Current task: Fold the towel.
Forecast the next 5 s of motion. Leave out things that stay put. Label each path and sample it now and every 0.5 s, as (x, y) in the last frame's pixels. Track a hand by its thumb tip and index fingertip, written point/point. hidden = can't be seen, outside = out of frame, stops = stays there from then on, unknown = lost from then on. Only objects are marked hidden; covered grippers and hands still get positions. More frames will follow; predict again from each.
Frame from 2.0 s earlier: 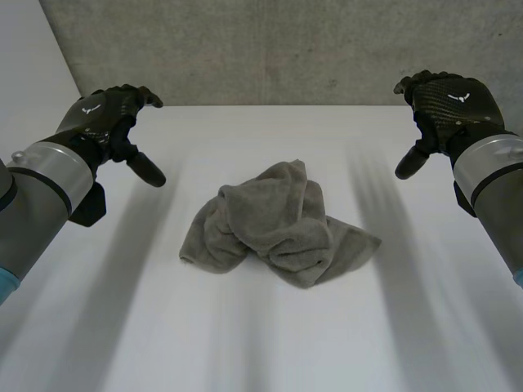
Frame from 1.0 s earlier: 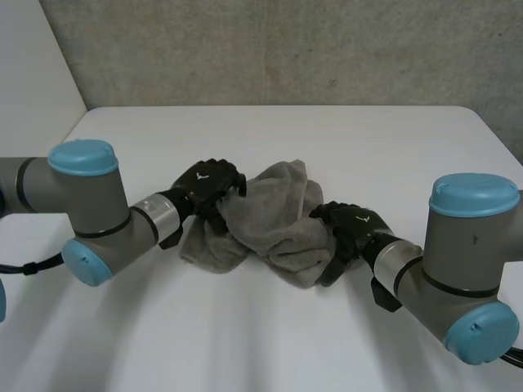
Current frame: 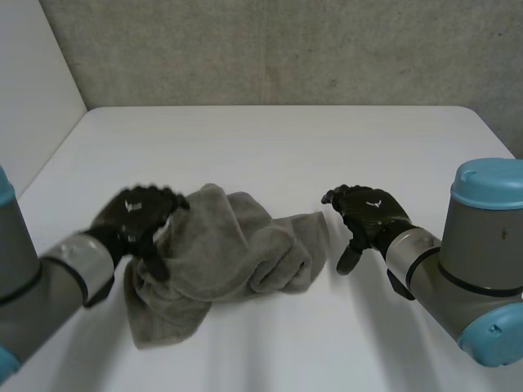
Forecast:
gray towel: (222, 261) (222, 261) (222, 261) (222, 261) (222, 261) (220, 262) (216, 261) (220, 198) (226, 120) (229, 109) (272, 194)
left hand: (164, 278)/(187, 206) (196, 217)/(217, 181) (202, 213)/(223, 187) (196, 216)/(218, 194) (189, 217)/(211, 200) (181, 222)/(204, 205) (151, 221)/(169, 207) (118, 155)/(135, 144) (87, 72)/(104, 64) (102, 90)/(114, 75) (147, 233)/(158, 217)
right hand: (342, 271)/(323, 202) (327, 276)/(302, 205) (323, 283)/(297, 213) (323, 286)/(296, 216) (323, 288)/(296, 218) (319, 290)/(291, 220) (289, 262)/(272, 219) (309, 193)/(294, 155) (342, 114)/(326, 76) (356, 110)/(334, 84) (354, 239)/(336, 220)

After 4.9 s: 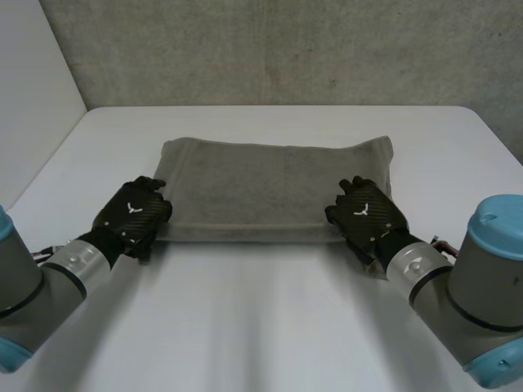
gray towel: (273, 194) (270, 197) (272, 194) (273, 190) (275, 187) (283, 212) (280, 218) (283, 215) (282, 219) stops
left hand: (153, 236)/(165, 220) (126, 220)/(128, 203) (104, 203)/(110, 185) (82, 185)/(91, 168) (60, 167)/(72, 150) (111, 188)/(119, 172) (139, 185)/(147, 170) (145, 182)/(153, 167) (152, 190)/(164, 156) (160, 203)/(178, 146) (161, 216)/(183, 148)
right hand: (347, 238)/(329, 220) (378, 243)/(364, 219) (409, 209)/(396, 189) (439, 176)/(427, 160) (469, 143)/(459, 130) (424, 172)/(411, 153) (401, 190)/(387, 170) (402, 189)/(389, 167) (418, 214)/(398, 164) (429, 247)/(402, 182) (426, 262)/(398, 198)

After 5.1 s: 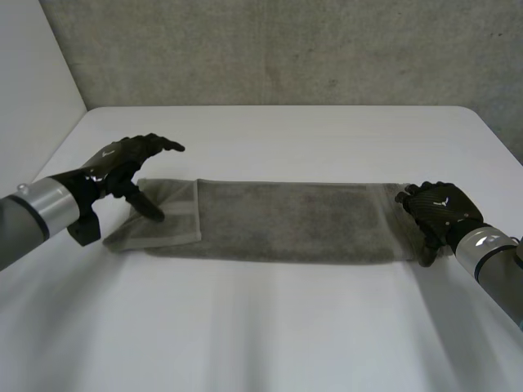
gray towel: (282, 221) (282, 221) (283, 220) (279, 215) (279, 214) (280, 210) (287, 212) (290, 218) stops
left hand: (161, 218)/(183, 149) (127, 260)/(156, 198) (121, 235)/(136, 206) (113, 215)/(120, 196) (105, 209)/(108, 197) (112, 190)/(113, 180) (118, 207)/(121, 196) (139, 235)/(153, 205) (150, 234)/(168, 192) (146, 222)/(158, 181) (141, 210)/(149, 169)
right hand: (425, 263)/(397, 199) (423, 265)/(396, 203) (422, 266)/(396, 206) (427, 249)/(409, 218) (432, 246)/(417, 221) (443, 219)/(427, 194) (452, 217)/(436, 192) (453, 230)/(435, 205) (452, 235)/(434, 209) (451, 238)/(433, 213) (451, 242)/(433, 217)

